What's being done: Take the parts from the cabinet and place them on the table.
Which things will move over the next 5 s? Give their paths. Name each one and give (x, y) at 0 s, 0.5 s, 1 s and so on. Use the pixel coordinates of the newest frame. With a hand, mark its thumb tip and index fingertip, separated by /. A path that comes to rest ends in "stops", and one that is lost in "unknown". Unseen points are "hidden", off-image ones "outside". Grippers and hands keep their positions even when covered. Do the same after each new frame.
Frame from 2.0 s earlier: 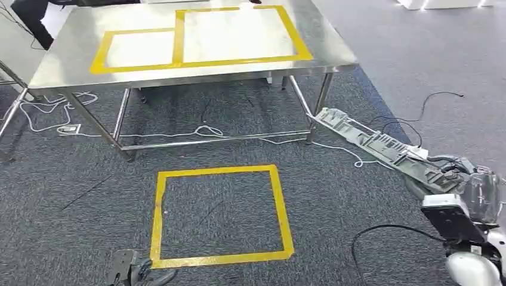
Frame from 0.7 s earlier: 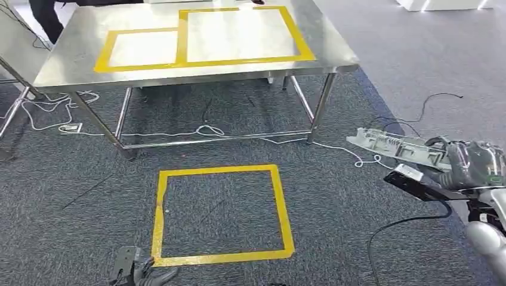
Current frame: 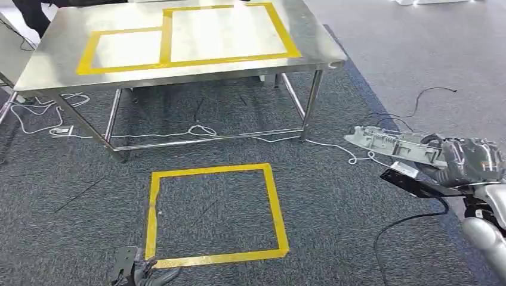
silver plastic hubcap: (420, 152) (418, 154) (426, 145) (459, 117) (457, 118) (451, 126) (446, 134) (437, 137) (428, 141) (421, 145) (423, 150)
right robot hand: (411, 162)/(421, 141) (411, 162)/(423, 141) (420, 155)/(430, 134) (453, 128)/(461, 107) (447, 130)/(455, 108) (440, 138)/(447, 116) (435, 146)/(440, 123) (426, 149)/(428, 125) (417, 152)/(416, 126) (410, 155)/(406, 127) (406, 158)/(401, 131)

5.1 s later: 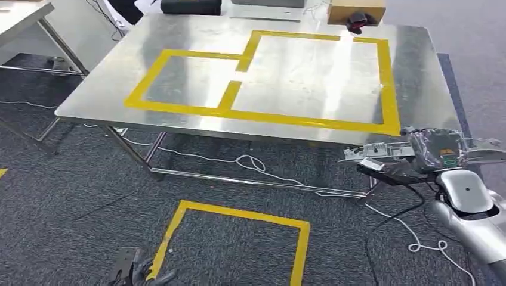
silver plastic hubcap: (425, 151) (398, 151) (374, 149) (377, 128) (396, 87) (424, 48) (446, 48) (452, 93) (453, 114) (436, 119) (410, 124)
right robot hand: (406, 159)/(402, 132) (404, 157)/(409, 127) (402, 152)/(411, 119) (415, 132)/(425, 97) (441, 100)/(453, 67) (481, 73)/(498, 36) (497, 73)/(502, 36) (470, 110)/(479, 80) (455, 127)/(466, 102) (431, 133)/(437, 109) (397, 140)/(395, 117)

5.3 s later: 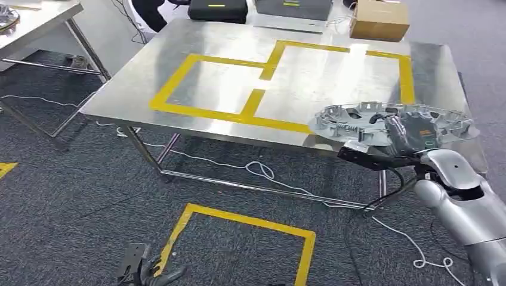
silver plastic hubcap: (394, 126) (372, 122) (370, 126) (358, 127) (355, 126) (379, 128) (447, 141) (454, 147) (450, 145) (445, 138) (447, 126)
left robot hand: (185, 269)/(161, 258) (187, 269)/(162, 258) (182, 269)/(158, 258) (184, 272)/(159, 260) (183, 273)/(159, 262) (180, 276)/(156, 264) (169, 284)/(146, 274) (164, 285)/(140, 279) (165, 285)/(141, 277) (170, 283)/(145, 272) (176, 273)/(150, 265)
right robot hand: (377, 144)/(370, 121) (364, 142)/(355, 122) (359, 145)/(350, 123) (355, 148)/(346, 131) (358, 149)/(349, 134) (381, 151)/(376, 135) (444, 160)/(450, 141) (458, 168)/(470, 149) (453, 166)/(465, 147) (442, 158)/(447, 141) (437, 149)/(441, 135)

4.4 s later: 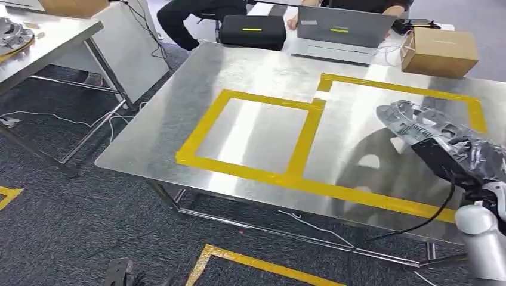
silver plastic hubcap: (444, 141) (447, 126) (446, 126) (444, 127) (421, 127) (397, 127) (378, 127) (376, 129) (373, 133) stops
left robot hand: (168, 285)/(144, 273) (176, 273)/(150, 265) (176, 273)/(150, 264) (176, 273)/(150, 264) (178, 271)/(153, 262) (179, 270)/(155, 261) (180, 269)/(157, 259) (176, 268)/(155, 261) (162, 261)/(147, 264) (150, 257)/(145, 267) (144, 257)/(149, 269)
right robot hand: (443, 160)/(449, 142) (437, 149)/(441, 135) (436, 149)/(440, 135) (435, 149)/(438, 135) (414, 151)/(415, 136) (391, 153)/(389, 137) (372, 155)/(369, 138) (369, 156)/(364, 136) (362, 159)/(361, 129) (360, 160)/(361, 125) (359, 160)/(362, 123)

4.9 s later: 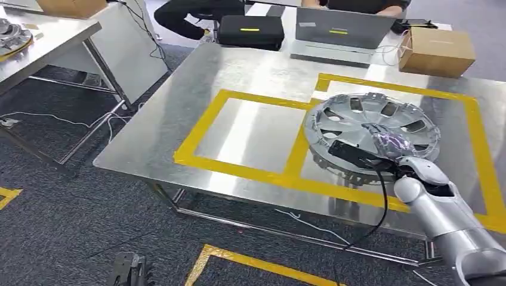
silver plastic hubcap: (372, 134) (372, 134) (379, 137) (375, 131) (364, 116) (367, 104) (357, 89) (357, 77) (345, 65) (327, 50) (299, 45)
left robot hand: (144, 257)/(149, 269) (143, 257)/(149, 269) (130, 268)/(138, 277) (126, 270)/(133, 280) (126, 270)/(132, 281) (123, 272)/(129, 282) (126, 274)/(131, 285) (126, 272)/(130, 283) (128, 270)/(132, 283) (124, 276)/(129, 285) (126, 278)/(130, 285)
right robot hand: (360, 160)/(362, 125) (356, 157)/(360, 115) (357, 158)/(374, 115) (361, 153)/(388, 118) (380, 149)/(406, 118) (438, 160)/(464, 130) outside outside outside outside outside

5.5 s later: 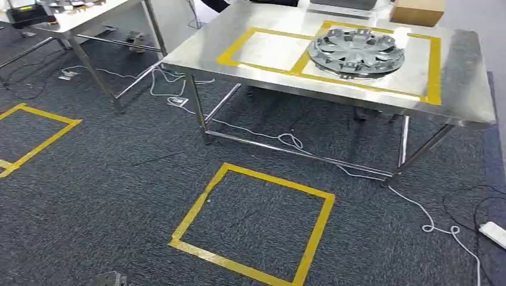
silver plastic hubcap: (357, 51) (412, 59) hidden hidden hidden hidden hidden hidden hidden hidden hidden

